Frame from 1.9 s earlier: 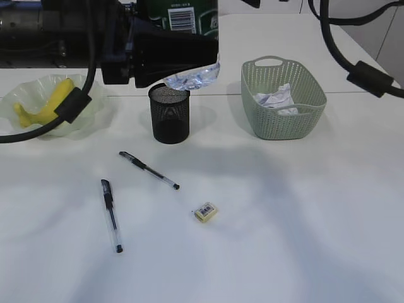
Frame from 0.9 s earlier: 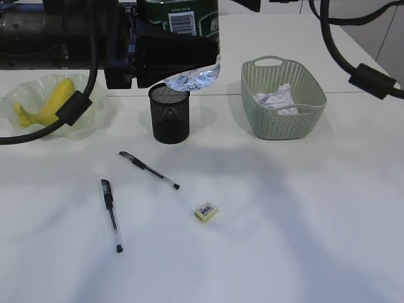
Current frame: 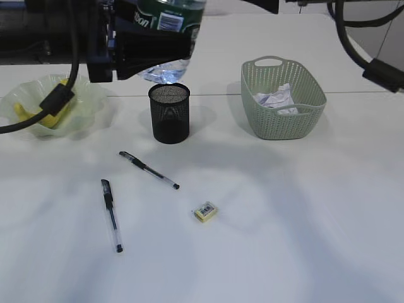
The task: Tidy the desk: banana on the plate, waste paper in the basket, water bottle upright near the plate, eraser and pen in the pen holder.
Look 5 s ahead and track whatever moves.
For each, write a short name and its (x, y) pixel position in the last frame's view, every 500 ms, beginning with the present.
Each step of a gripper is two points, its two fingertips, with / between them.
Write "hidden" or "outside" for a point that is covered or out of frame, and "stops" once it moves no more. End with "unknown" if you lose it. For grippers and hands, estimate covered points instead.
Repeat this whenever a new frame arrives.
clear water bottle with green label: (172, 13) (169, 21) (162, 21) (136, 12) (105, 12) (57, 44) (66, 62) (82, 97) (86, 112) (89, 127) (91, 133)
robot's left gripper: (191, 30)/(198, 47) (188, 37)/(194, 55) (180, 35)/(186, 53) (159, 27)/(165, 41) (124, 30)/(131, 41) (72, 61)/(81, 74) (80, 83)/(89, 98) (91, 120)/(98, 134) (91, 123)/(98, 135) (95, 143)/(102, 154) (97, 150)/(104, 161)
robot's right gripper: outside outside (239, 35)/(250, 27) (323, 91)/(337, 79) (330, 98)/(345, 84) (331, 100)/(346, 86) (330, 100)/(346, 86) (330, 100)/(346, 86) (330, 100)/(346, 86) (324, 109)/(339, 96) (322, 112)/(337, 99)

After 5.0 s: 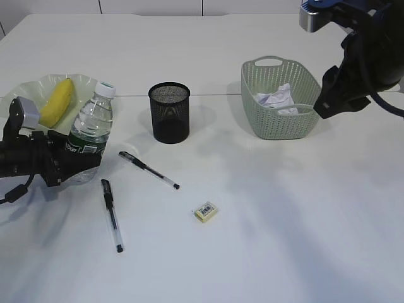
clear water bottle with green label: (91, 133) (85, 132) (82, 131) (79, 134) (71, 141) stops
robot's left gripper: (97, 150)/(104, 161) (91, 150)/(98, 160) (92, 154)/(99, 163) (94, 158)/(101, 168) (96, 165)/(102, 178) (94, 167)/(102, 182) (87, 148)/(97, 163) (84, 136)/(94, 151) (76, 107)/(87, 125) (66, 78)/(80, 97) (53, 44)/(66, 57)
robot's right gripper: (322, 112)/(337, 99) (320, 110)/(335, 96) (320, 109)/(335, 96) (320, 109)/(335, 96) (319, 110)/(334, 97) (317, 114)/(332, 101) (317, 114)/(332, 101) (317, 114)/(331, 101) (317, 114)/(331, 101) (317, 114)/(331, 101) (312, 114)/(327, 102)

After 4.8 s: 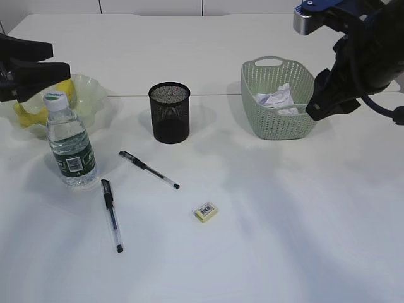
robot's left gripper: (58, 54)/(72, 70) (56, 70)/(72, 85) (26, 147)/(48, 155) outside/(13, 172) outside/(28, 158) outside/(24, 147) outside outside outside outside outside
robot's right gripper: (313, 114)/(328, 102) (314, 122)/(329, 110) (311, 131)/(329, 123) (287, 131)/(306, 127) (288, 132)/(306, 129) (290, 138)/(309, 134) (290, 140)/(309, 137) (294, 140)/(313, 136) (270, 162)/(289, 151) (240, 171)/(257, 160) (229, 188)/(244, 179)

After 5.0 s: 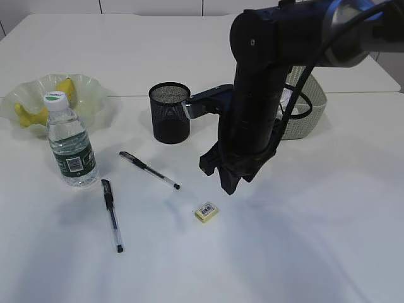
small yellow eraser: (206, 212) (206, 212) (206, 212) (206, 212) (207, 214) (209, 215) (208, 212) (204, 196) (194, 174) hidden hidden
robot's right gripper: (227, 189)/(242, 179) (203, 210)/(221, 195) (201, 217)/(220, 202) (201, 221)/(219, 206) (193, 224)/(211, 209) (199, 220)/(212, 210) (202, 221)/(213, 212) (194, 203)/(206, 195) (183, 177)/(195, 169) (174, 156)/(186, 148) (177, 142)/(189, 135)

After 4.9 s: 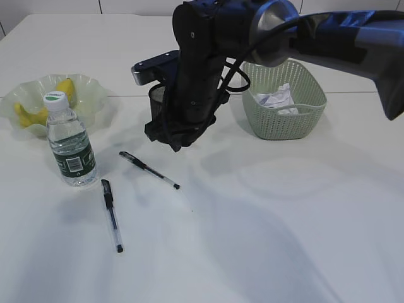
robot's right gripper: (177, 145)/(189, 138) (168, 105)/(181, 99) (177, 76)/(189, 69) (175, 69)/(187, 63) (163, 59)/(176, 54) (156, 57)/(169, 54) (157, 71)/(169, 68) (160, 76)/(172, 72) (159, 78)/(174, 72) (157, 79)/(176, 72) (170, 93)/(188, 86)

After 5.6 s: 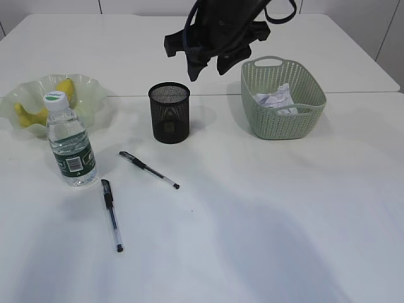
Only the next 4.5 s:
robot's left gripper: outside outside outside/(3, 131) outside/(28, 134) (87, 168)/(119, 161) (126, 202)/(153, 194) (126, 215)/(151, 205) (107, 219)/(132, 208) (108, 228)/(132, 216) (117, 236)/(142, 224)
robot's right gripper: (195, 75)/(218, 70) (207, 75)/(232, 66) (276, 154)/(301, 140) (292, 175)/(318, 160) (290, 176)/(316, 162) stops

